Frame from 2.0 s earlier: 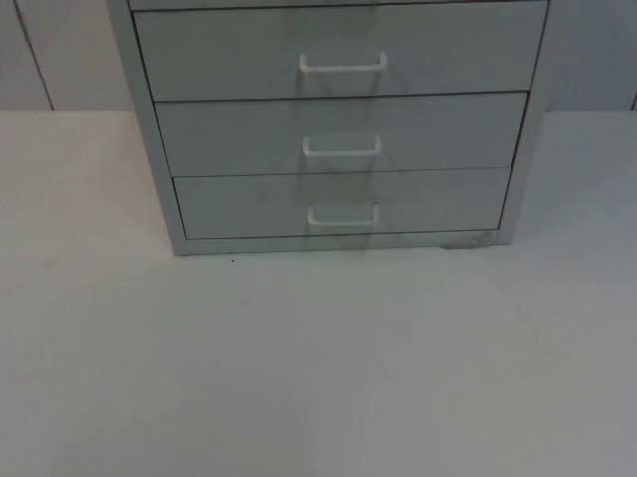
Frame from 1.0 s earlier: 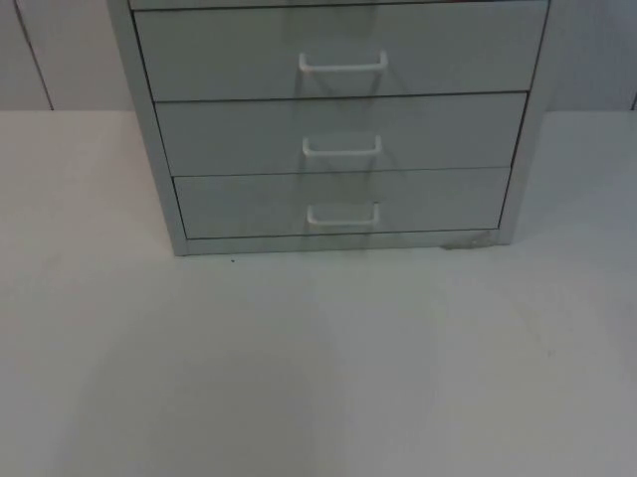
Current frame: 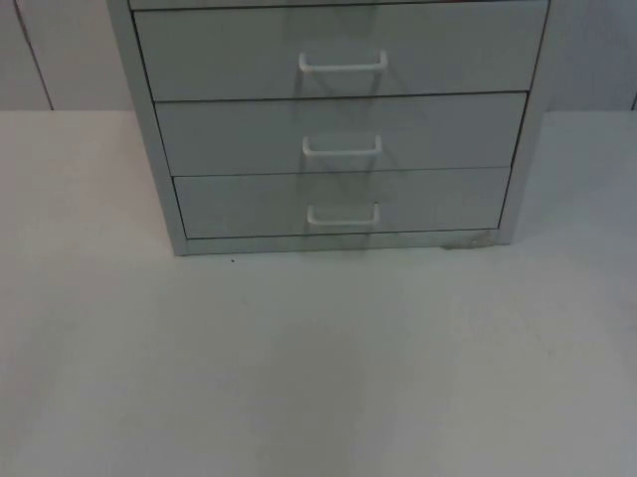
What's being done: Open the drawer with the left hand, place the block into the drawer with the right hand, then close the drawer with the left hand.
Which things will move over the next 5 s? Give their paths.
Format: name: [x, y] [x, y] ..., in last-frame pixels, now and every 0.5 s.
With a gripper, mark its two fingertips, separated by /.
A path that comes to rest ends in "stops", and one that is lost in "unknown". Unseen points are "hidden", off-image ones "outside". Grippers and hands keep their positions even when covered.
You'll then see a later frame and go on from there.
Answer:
gray drawer with white handle: [342, 203] [342, 203] [342, 203] [342, 203] [342, 203] [342, 203] [342, 203] [342, 203] [342, 203] [343, 208] [350, 242]
robot's left gripper: outside [18, 94]/[111, 108] [187, 176]/[257, 252] [304, 236]/[322, 341] [352, 268]/[350, 330] [336, 238]/[339, 292] [356, 229]/[361, 282] [342, 222]/[348, 272] [330, 227]/[336, 275] [338, 239]/[338, 244] [342, 308]/[342, 314]

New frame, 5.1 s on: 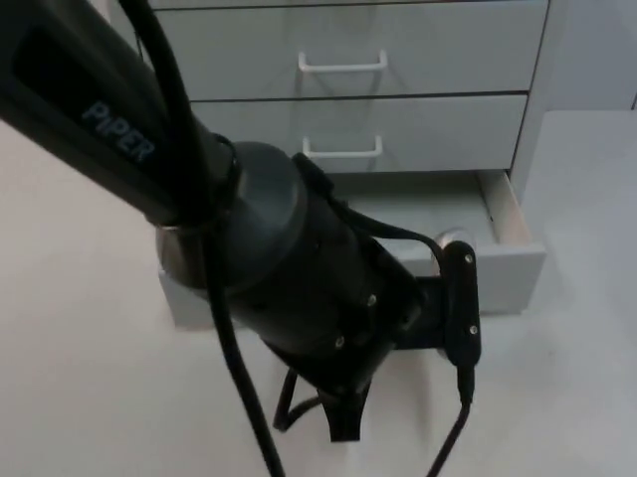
gray drawer with white handle: [351, 250] [356, 271] [358, 281] stops
robot's left gripper: [347, 328]/[347, 334] [355, 398]/[355, 405] [355, 398]/[355, 406] [361, 377]/[364, 448] [368, 371]/[374, 449] [377, 260]/[403, 344] [283, 115]/[334, 184] [13, 33]/[86, 57] outside outside outside

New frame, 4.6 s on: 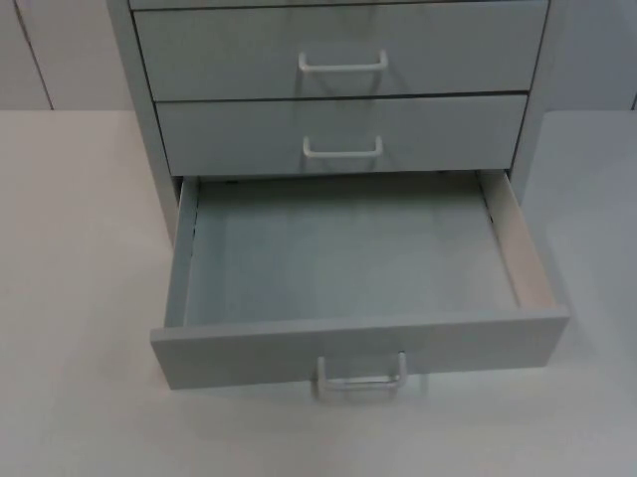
robot's right gripper: outside outside outside outside outside outside outside outside outside outside [538, 148]/[594, 139]

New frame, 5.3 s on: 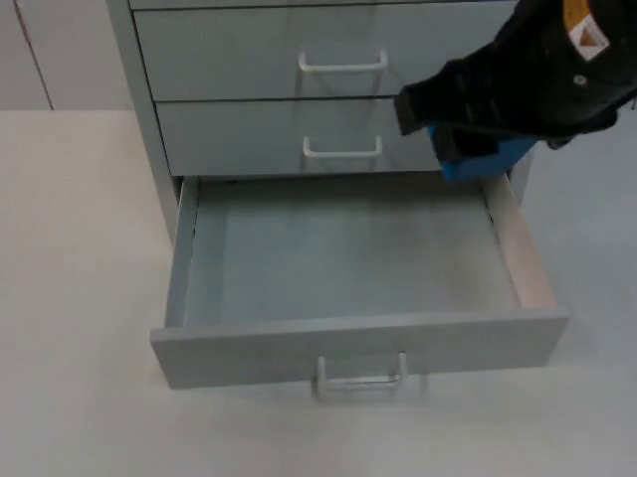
blue block: [480, 139] hidden hidden [398, 282] stops
robot's left gripper: outside outside outside outside outside outside outside outside outside outside [91, 116]/[92, 116]
robot's right gripper: [459, 144]/[517, 134] [394, 272]/[444, 263] [380, 303]/[427, 296] [361, 279]/[436, 269] [397, 175]/[485, 165] [472, 251]/[562, 222] outside outside outside stops

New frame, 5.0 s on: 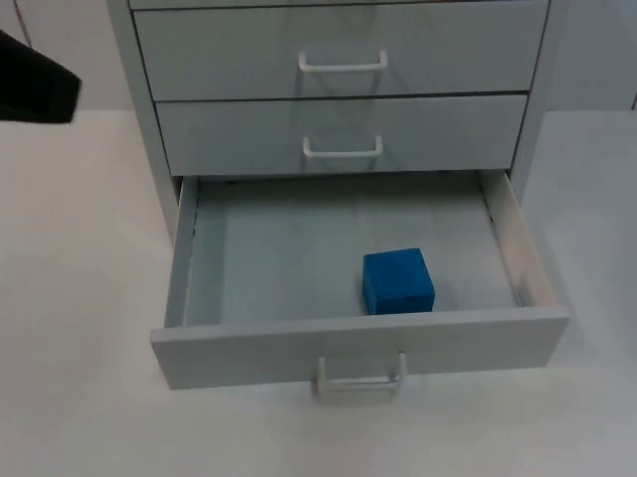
gray drawer with white handle: [358, 281] [358, 281] [358, 281] [358, 281] [358, 281] [358, 281] [343, 272] [344, 259] [344, 235] [343, 218] [342, 203]
blue block: [398, 282] [398, 282] [398, 282] [398, 282] [398, 282] [398, 282] [387, 274] [386, 252] [384, 224] hidden hidden
robot's left gripper: [91, 116]/[92, 116] [290, 282]/[291, 282] [286, 389]/[286, 389] [282, 377]/[282, 377] [277, 374]/[277, 374] [293, 368]/[293, 368] [273, 346]/[273, 346] [298, 297]/[298, 297] [295, 272]/[295, 272] [307, 236]/[307, 236] [299, 202]/[299, 202]

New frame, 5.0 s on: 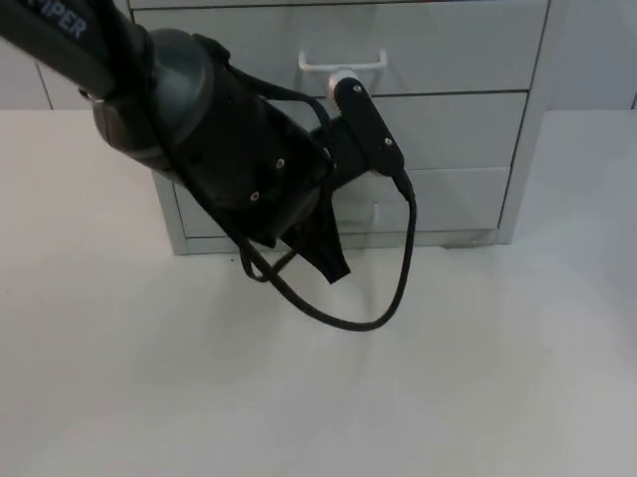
robot's left gripper: [299, 202]/[299, 202] [300, 227]/[300, 227] [314, 231]/[314, 231] [256, 93]/[256, 94] outside outside outside outside outside outside outside

